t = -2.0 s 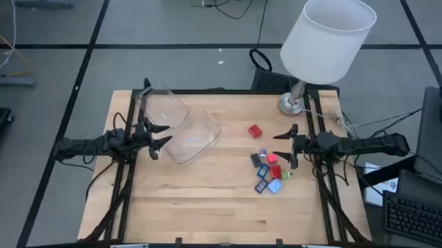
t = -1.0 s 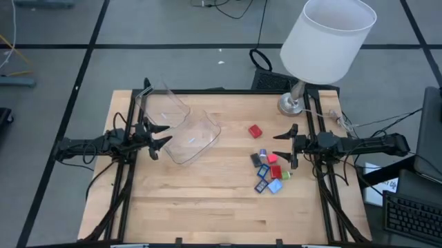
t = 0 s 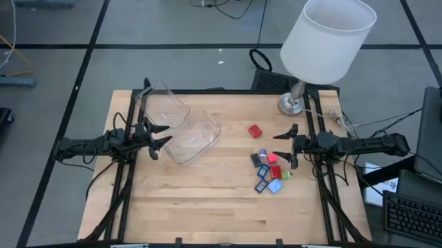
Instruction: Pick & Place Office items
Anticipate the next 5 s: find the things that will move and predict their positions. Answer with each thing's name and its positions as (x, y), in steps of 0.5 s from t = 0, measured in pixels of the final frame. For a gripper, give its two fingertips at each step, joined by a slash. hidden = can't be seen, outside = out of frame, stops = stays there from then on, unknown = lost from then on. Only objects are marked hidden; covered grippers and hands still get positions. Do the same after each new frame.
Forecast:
robot's right gripper: (272, 153)/(273, 140) (273, 150)/(273, 140) (274, 150)/(272, 141) (270, 153)/(270, 144) (280, 175)/(278, 163) (287, 176)/(287, 165) (286, 181)/(285, 170) (285, 180)/(285, 169) (287, 180)/(285, 168) (288, 179)/(286, 170) (289, 178)/(289, 173)

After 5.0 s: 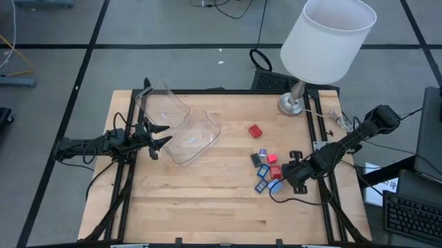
small green stamp: hidden hidden (266, 176) (249, 161) (239, 150) (233, 134) (236, 132) (236, 131) (235, 130) (235, 129) (218, 123)
robot's left gripper: (170, 127)/(172, 137) (170, 127)/(172, 137) (169, 127)/(172, 136) (169, 124)/(171, 132) (192, 131)/(194, 140) (225, 137)/(227, 144) (224, 129)/(227, 136) (231, 124)/(236, 133) (233, 126)/(238, 134) (234, 127)/(237, 132) (231, 121)/(233, 126)
robot's right gripper: (289, 178)/(289, 173) (285, 182)/(284, 176) (266, 179)/(264, 172) (247, 164)/(247, 157) (235, 153)/(235, 146) (232, 133)/(233, 128) (235, 131)/(237, 126) stops

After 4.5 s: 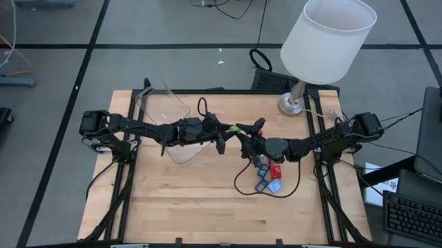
small green stamp: (235, 129) (218, 123) (202, 117) (186, 111) (169, 107) (157, 104) (154, 103) hidden (176, 112) hidden hidden
robot's left gripper: (234, 127)/(237, 132) (231, 121)/(233, 126) (210, 113)/(213, 119) (184, 109)/(188, 113) (164, 103)/(169, 106) (155, 103)/(160, 103) (154, 101)/(159, 101) (155, 102)/(161, 102) (164, 99)/(169, 100) (179, 108)/(182, 111) (184, 115)/(188, 123)
robot's right gripper: (234, 130)/(236, 125) (233, 133)/(237, 124) (246, 139)/(250, 126) (259, 136)/(263, 123) (263, 143)/(265, 130) (264, 138)/(267, 126) (263, 138)/(266, 126) (262, 139)/(264, 127) (261, 137)/(264, 125) (261, 149)/(263, 138) (269, 159)/(270, 148)

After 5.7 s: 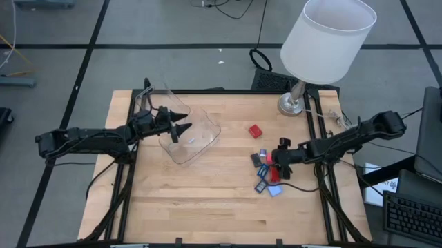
small pink stamp: (271, 158) (269, 159) (269, 159) (270, 159) (271, 159) (267, 149) (263, 140) (256, 133) (245, 131) (241, 130) (241, 130)
robot's left gripper: (188, 115)/(192, 124) (188, 116)/(192, 124) (188, 116)/(192, 124) (188, 116)/(192, 124) (188, 116)/(192, 124) (188, 116)/(192, 124) (188, 116)/(192, 124) (191, 117)/(193, 126) (204, 121)/(206, 130) (226, 121)/(230, 131) (237, 125)/(241, 135)
robot's right gripper: (271, 165)/(271, 155) (269, 164)/(269, 157) (268, 164)/(269, 157) (270, 164)/(270, 157) (271, 167)/(271, 160) (270, 164)/(271, 158) (266, 149)/(268, 142) (252, 133)/(254, 126) (241, 128)/(243, 121) (239, 131)/(241, 125) (239, 131)/(241, 124)

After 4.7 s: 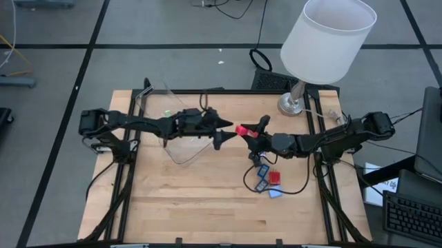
small pink stamp: (241, 130) (241, 130) (239, 131) (239, 131) (239, 130) (239, 127) (232, 119) (213, 111) (193, 112) (177, 111) (164, 105)
robot's left gripper: (233, 124)/(237, 133) (237, 126)/(241, 136) (239, 126)/(243, 136) (238, 126)/(243, 135) (239, 127)/(242, 133) (239, 126)/(242, 132) (232, 116)/(235, 122) (212, 108)/(215, 114) (189, 109)/(193, 114) (177, 108)/(181, 113) (163, 103)/(168, 105)
robot's right gripper: (239, 131)/(241, 124) (239, 131)/(241, 125) (237, 132)/(239, 126) (237, 132)/(239, 125) (237, 132)/(239, 125) (236, 132)/(240, 124) (239, 131)/(245, 119) (252, 131)/(257, 120) (260, 130)/(265, 119) stops

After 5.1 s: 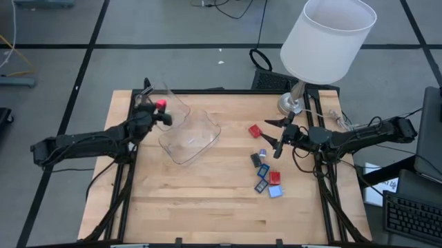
small pink stamp: (161, 104) (154, 107) (156, 109) hidden hidden (160, 122) stops
robot's left gripper: (159, 103)/(165, 105) (153, 107)/(160, 107) (154, 110)/(162, 110) (154, 109)/(163, 109) (177, 106)/(183, 110) (178, 95)/(182, 100) (178, 91)/(184, 98) (180, 93)/(186, 103) (179, 98)/(185, 110) (162, 103)/(168, 114) (166, 104)/(172, 115)
robot's right gripper: (260, 132)/(265, 120) (260, 132)/(265, 120) (260, 132)/(265, 120) (260, 132)/(265, 120) (260, 159)/(261, 146) (256, 144)/(262, 134) (255, 137)/(262, 129) (251, 134)/(258, 126) stops

